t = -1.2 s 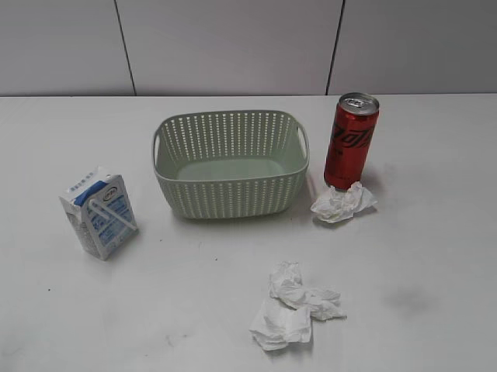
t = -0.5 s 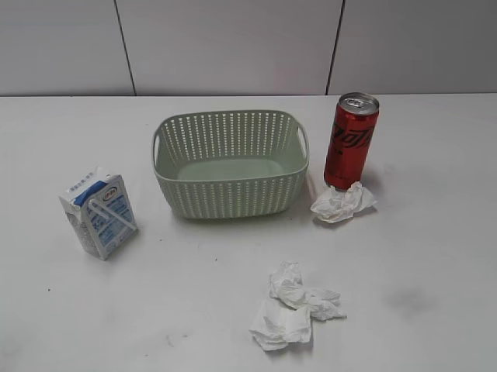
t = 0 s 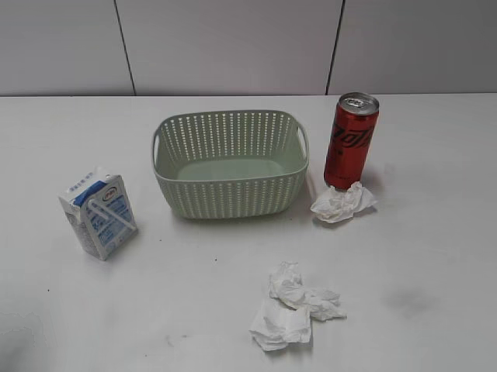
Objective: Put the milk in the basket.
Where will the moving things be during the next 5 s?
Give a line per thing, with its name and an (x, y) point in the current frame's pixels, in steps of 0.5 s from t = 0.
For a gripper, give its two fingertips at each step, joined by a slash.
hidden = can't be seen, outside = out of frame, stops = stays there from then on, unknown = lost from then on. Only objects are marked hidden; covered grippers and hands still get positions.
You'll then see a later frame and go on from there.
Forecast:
blue and white milk carton: (99, 214) (99, 214) (99, 214) (99, 214) (99, 214) (99, 206) (105, 154) (146, 87) (204, 115) (220, 149) (222, 154)
robot's left gripper: outside outside/(44, 147) (58, 187)/(96, 215) (79, 188)/(114, 214) (88, 210)/(112, 228) (92, 208)/(108, 220) (84, 152)/(102, 164) (138, 78)/(157, 89) (203, 119)/(219, 130) (213, 147)/(228, 158) (214, 154)/(231, 168)

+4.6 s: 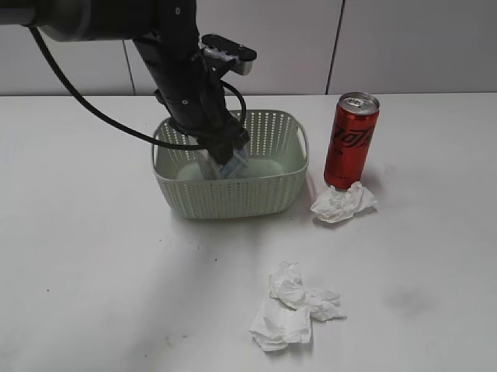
robot's left gripper: (213, 150)/(227, 161) (213, 152)/(233, 167) (209, 133)/(241, 157) (177, 61)/(214, 89) (55, 17)/(104, 41) outside outside outside stops

